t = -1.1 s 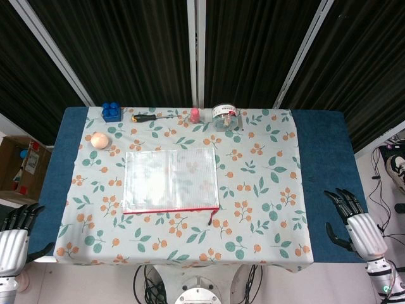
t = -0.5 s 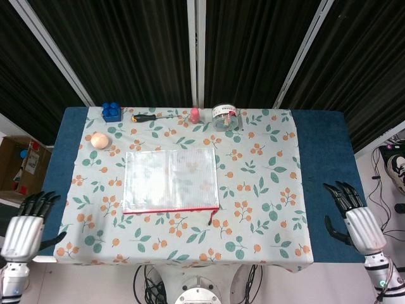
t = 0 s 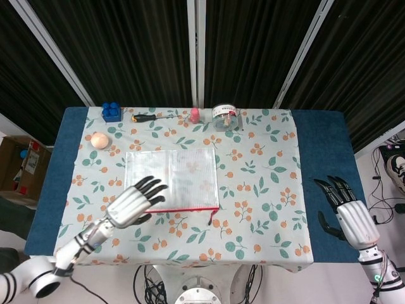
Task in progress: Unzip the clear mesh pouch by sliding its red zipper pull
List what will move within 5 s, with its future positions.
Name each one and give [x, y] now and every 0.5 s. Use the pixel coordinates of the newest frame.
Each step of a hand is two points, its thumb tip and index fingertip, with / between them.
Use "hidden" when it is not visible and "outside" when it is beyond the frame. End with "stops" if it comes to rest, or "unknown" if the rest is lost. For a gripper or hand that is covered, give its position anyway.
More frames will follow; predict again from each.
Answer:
clear mesh pouch with red zipper: [171, 181] [171, 181] [171, 181] [171, 181] [171, 181] [168, 180] [156, 179] [156, 181] [156, 182] [158, 181] [166, 182]
left robot hand: [151, 215]/[165, 199] [206, 209]/[213, 198] [219, 208]/[226, 197] [220, 209]/[228, 198] [216, 210]/[227, 196] [202, 206]/[206, 194] [167, 201]/[164, 193] [164, 204]/[161, 196] [161, 204]/[159, 196] [157, 207]/[156, 200] [155, 208]/[153, 201]
right robot hand: [319, 212]/[314, 179] [322, 213]/[318, 180] [324, 212]/[320, 180] [325, 212]/[320, 180] [324, 212]/[320, 181] [311, 205]/[303, 173] [254, 195]/[234, 170] [195, 198]/[175, 183] [174, 201]/[160, 190] [169, 192]/[166, 189] [181, 185]/[178, 183]

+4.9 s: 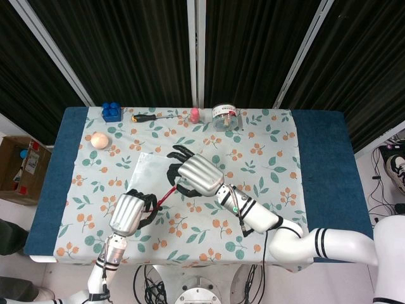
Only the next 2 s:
clear mesh pouch with red zipper: [164, 182] [175, 181] [185, 179] [189, 190] [199, 191]
left robot hand: [157, 208]/[155, 201] [146, 208]/[144, 201] [123, 203]/[121, 197] [116, 210]/[117, 179] [90, 203]/[82, 168]
right robot hand: [177, 186]/[173, 184] [199, 181]/[196, 178] [228, 174]/[225, 172] [220, 191]/[217, 190] [259, 211]/[240, 180]

